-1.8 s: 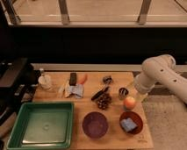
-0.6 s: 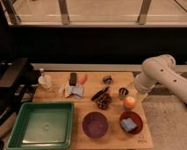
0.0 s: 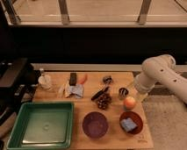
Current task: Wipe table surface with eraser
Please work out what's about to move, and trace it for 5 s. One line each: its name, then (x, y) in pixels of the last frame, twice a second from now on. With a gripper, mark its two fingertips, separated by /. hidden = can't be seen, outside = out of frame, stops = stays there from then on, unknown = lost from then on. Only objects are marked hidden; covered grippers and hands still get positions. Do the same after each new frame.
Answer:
robot's right gripper: (137, 104)/(128, 88) (137, 104)/(128, 88) (129, 94)/(116, 82) (115, 88)/(99, 81) (114, 86)/(98, 80) (104, 78)/(89, 72) (97, 74)/(82, 70) (94, 73)/(79, 69) (88, 70)/(74, 69) (83, 69)/(69, 69) (82, 69)/(69, 71)

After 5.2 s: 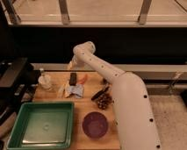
robot's right gripper: (82, 70)/(69, 71) (82, 70)/(69, 71) (79, 70)/(66, 73) (82, 74)/(70, 77) (81, 76)/(72, 78) (76, 75)/(75, 75) (72, 76)/(71, 76) (71, 78)/(70, 78) (75, 81)/(74, 81) (76, 76)/(75, 76) (72, 76)/(71, 76)

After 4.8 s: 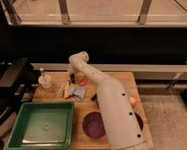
black eraser: (72, 78) (71, 81) (78, 81) (74, 77) (71, 79) (77, 80) (76, 77) (72, 81) (78, 82) (75, 82) (71, 82)
robot's right gripper: (73, 75)/(72, 75) (72, 79)/(71, 79) (78, 78)/(77, 78) (74, 74)/(74, 75) (70, 76)/(69, 76) (78, 79)/(77, 79) (75, 75)/(74, 75) (71, 78)/(70, 78) (78, 81)/(77, 81) (75, 76)/(74, 76) (67, 77)/(66, 77)

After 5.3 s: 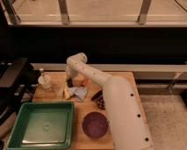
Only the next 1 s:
black eraser: (70, 82) (79, 82) (75, 78)
robot's right gripper: (70, 80)/(69, 80) (79, 81)/(78, 81) (75, 76)/(74, 76)

